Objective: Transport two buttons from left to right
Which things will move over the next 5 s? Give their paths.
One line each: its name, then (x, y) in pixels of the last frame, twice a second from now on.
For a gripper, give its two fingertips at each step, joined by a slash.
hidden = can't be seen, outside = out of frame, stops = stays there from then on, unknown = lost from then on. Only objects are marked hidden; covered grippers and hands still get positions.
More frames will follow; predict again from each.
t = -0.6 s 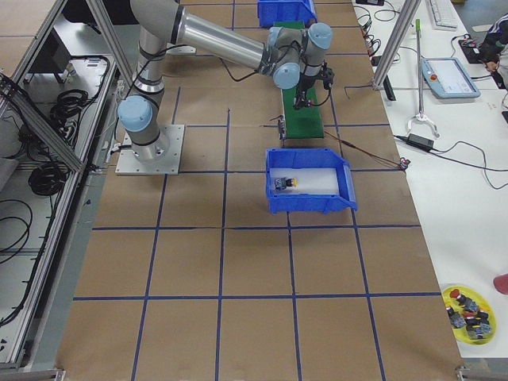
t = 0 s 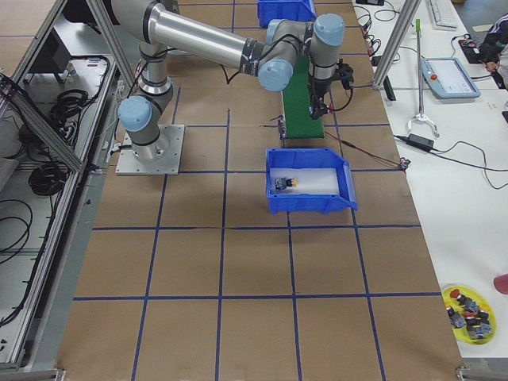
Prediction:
red-capped push button: (320, 112) (320, 139) (321, 167) (318, 179) (315, 183) stops
robot's right gripper: (313, 112)/(315, 121) (313, 152)/(315, 161) (313, 169)/(315, 178) (310, 176)/(311, 186) (307, 179)/(309, 189) (310, 170)/(313, 191) (318, 142)/(321, 163) (300, 83)/(298, 102) (271, 53)/(267, 70) (265, 51)/(261, 67) (264, 49)/(260, 65)

